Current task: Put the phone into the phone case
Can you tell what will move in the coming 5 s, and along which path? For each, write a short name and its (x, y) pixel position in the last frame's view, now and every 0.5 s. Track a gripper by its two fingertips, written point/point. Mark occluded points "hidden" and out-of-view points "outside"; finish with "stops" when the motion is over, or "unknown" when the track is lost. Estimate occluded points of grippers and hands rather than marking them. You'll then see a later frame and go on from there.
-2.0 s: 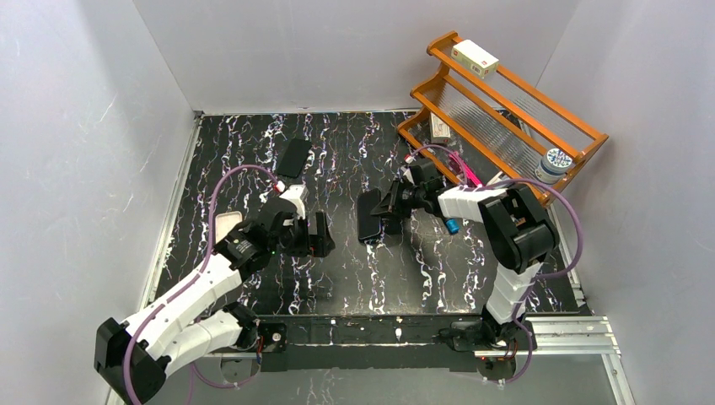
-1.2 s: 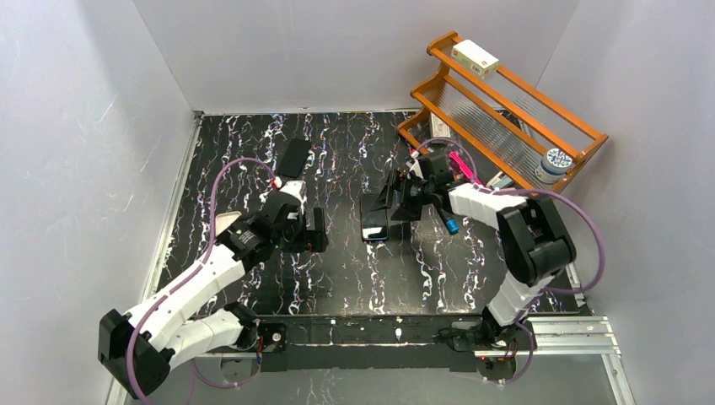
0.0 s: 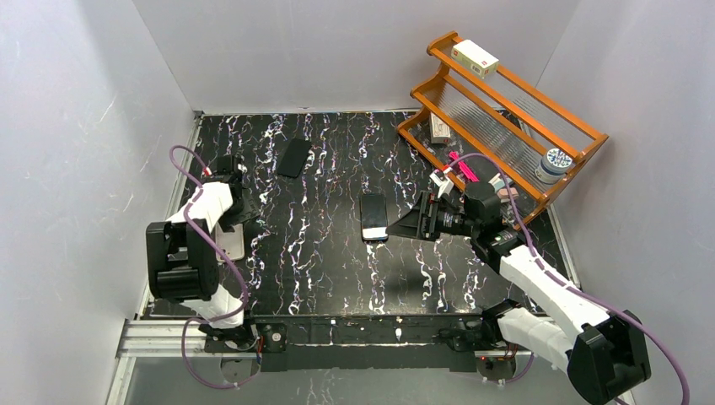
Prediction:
black phone: (294, 158) (294, 158) (294, 158) (294, 158) (294, 158) (294, 158) (294, 158) (294, 158) (294, 158) (294, 160) (295, 181)
pale pink phone case: (229, 237) (231, 237) (245, 239) (291, 236) (326, 242) (334, 244) stops
robot's left gripper: (232, 230)/(249, 222) (239, 232)/(243, 231) (253, 230)/(255, 229) (307, 226)/(308, 225) (341, 236)/(344, 235) (324, 194)/(352, 191) (282, 171)/(311, 171) (277, 159)/(304, 162) (277, 159)/(303, 163) (286, 160)/(303, 162) (286, 179)/(304, 180)

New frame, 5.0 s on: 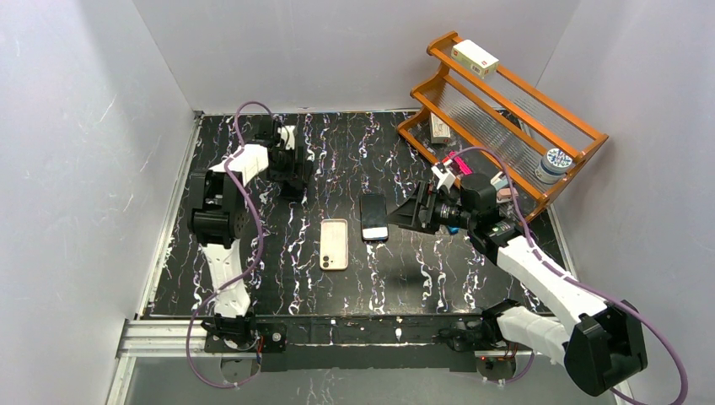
black phone: (295, 182) (300, 196) (308, 201) (314, 201) (318, 196) (333, 191) (350, 203) (355, 226) (357, 236) (353, 238) (347, 241)
robot's left gripper: (286, 182)/(305, 182) (291, 202)/(309, 196) (299, 209)/(315, 199) (302, 209)/(317, 198) (303, 208)/(315, 199) (305, 182)/(320, 177) (338, 183)/(345, 201) (356, 209)/(355, 229) (361, 234)/(361, 243) (355, 228)/(358, 247) (361, 219)/(364, 231)
robot's right gripper: (385, 218)/(399, 223) (362, 218)/(374, 221) (324, 216)/(332, 217) (311, 215)/(320, 215) (320, 210)/(320, 210) (341, 199)/(341, 199) (370, 234)/(370, 234) (375, 237)/(375, 237) (376, 242)/(376, 242) (373, 236)/(373, 236) (369, 240)/(369, 240)

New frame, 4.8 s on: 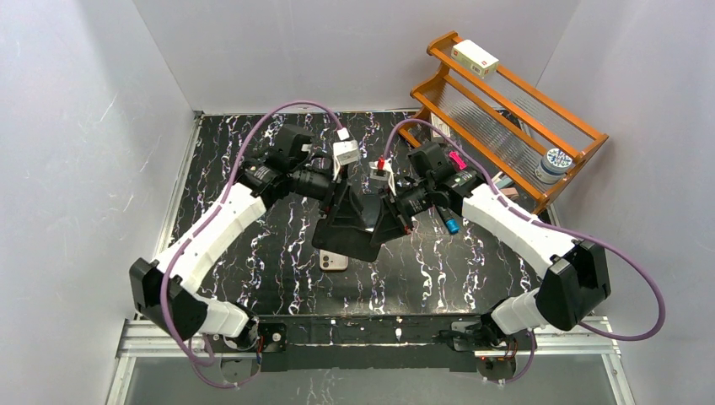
black phone: (346, 241) (347, 242) (353, 242) (352, 219) (350, 201) (346, 200) (342, 199) (345, 207) (350, 225) (342, 233) (335, 241)
robot's left gripper: (363, 210)/(366, 225) (356, 231)/(358, 237) (359, 236)/(360, 237) (358, 216)/(360, 216) (351, 189)/(352, 188) (345, 183)/(346, 182) (342, 190)/(343, 189) (316, 208)/(337, 197) (291, 222)/(313, 209) (303, 244)/(318, 231) (313, 246)/(323, 236)
robot's right gripper: (369, 241)/(369, 241) (368, 235)/(368, 235) (369, 225)/(369, 225) (393, 186)/(400, 184) (397, 177)/(398, 184) (365, 183)/(367, 189) (352, 188)/(352, 188) (357, 192)/(357, 192) (358, 215)/(358, 215) (349, 229)/(349, 229) (341, 231)/(341, 231)

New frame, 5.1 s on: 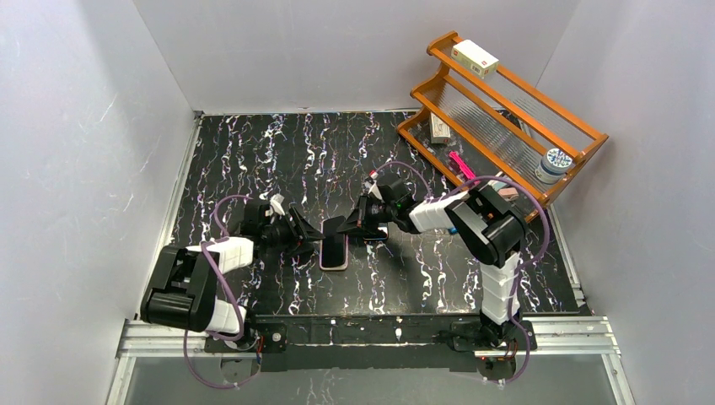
robot's left gripper: (314, 245)/(323, 236) (318, 248)/(325, 241) (313, 244)/(322, 236) (314, 241)/(323, 233) (321, 241)/(330, 233) (330, 249)/(336, 244) stops
robot's right gripper: (339, 231)/(339, 231) (335, 230)/(336, 230) (335, 224)/(349, 227) (339, 224)/(356, 228) (340, 223)/(356, 228) (338, 227)/(356, 232) (340, 232)/(358, 237) (335, 233)/(353, 237) (338, 229)/(350, 236) (333, 224)/(342, 231) (339, 236)/(341, 237)

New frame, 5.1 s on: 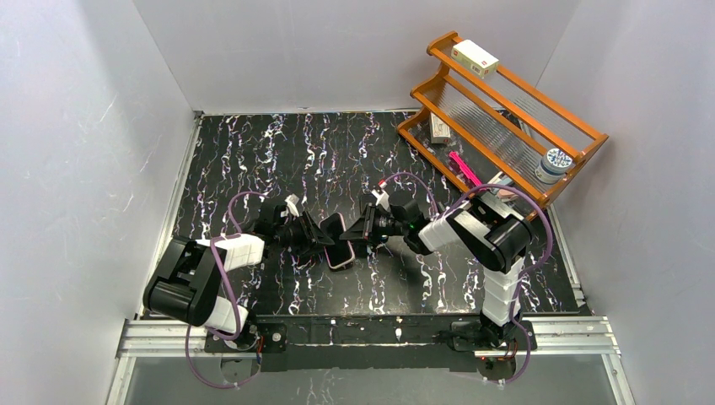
black phone: (337, 241) (337, 243) (338, 242) (344, 226) (342, 222) (342, 221) (343, 217) (341, 220) (342, 229) (348, 242) (352, 250)
pale pink phone case: (337, 242) (337, 244) (338, 243) (344, 226) (342, 222) (342, 221) (343, 217) (341, 220) (342, 229) (348, 242) (352, 250)
robot's left gripper: (325, 248)/(332, 242) (325, 248)/(332, 242) (319, 249)/(332, 241) (328, 217)/(337, 206) (334, 209)/(336, 203) (336, 206)/(337, 205) (336, 203)/(337, 201) (335, 206)/(336, 205) (335, 214)/(336, 213) (346, 228)/(346, 228) (348, 232)/(349, 232)
robot's right gripper: (341, 238)/(341, 238) (338, 239)/(343, 242) (344, 243)/(344, 243) (352, 228)/(352, 228) (349, 224)/(349, 224) (347, 223)/(348, 224) (351, 234)/(353, 236) (353, 239)/(353, 239) (356, 235)/(360, 240) (361, 216)/(365, 215) (364, 220)/(364, 220)

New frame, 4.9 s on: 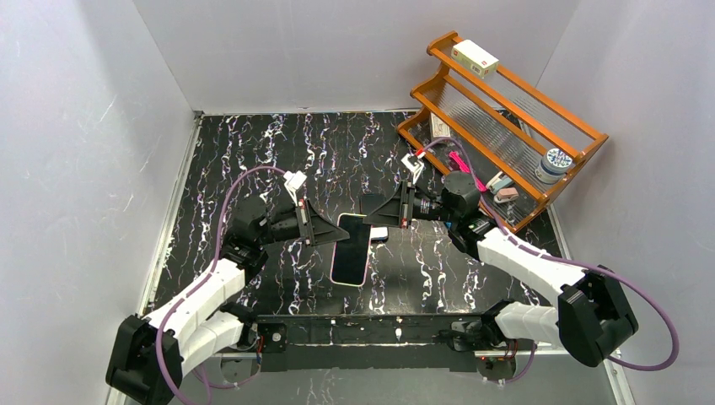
black phone: (352, 249) (352, 251) (353, 232) (352, 233) (345, 235) (316, 223) (316, 226) (313, 228) stops
pale pink phone case: (352, 249) (352, 251) (353, 232) (352, 233) (345, 235) (316, 224) (316, 226) (313, 229) stops
robot's left gripper: (348, 233)/(349, 233) (348, 233)/(349, 233) (347, 216)/(349, 216) (345, 217)/(346, 217) (340, 222)/(342, 221) (309, 212)/(312, 210) (311, 215)/(314, 213) (305, 220)/(312, 216) (293, 216)/(309, 209) (290, 204)/(314, 198) (292, 190)/(314, 188)
robot's right gripper: (363, 219)/(363, 219) (365, 221)/(366, 221) (364, 232)/(367, 234) (365, 237)/(365, 237) (369, 231)/(378, 234) (377, 235)/(391, 235) (379, 238)/(393, 237) (378, 233)/(392, 232) (384, 230)/(404, 234) (391, 220)/(413, 228) (394, 208)/(418, 216)

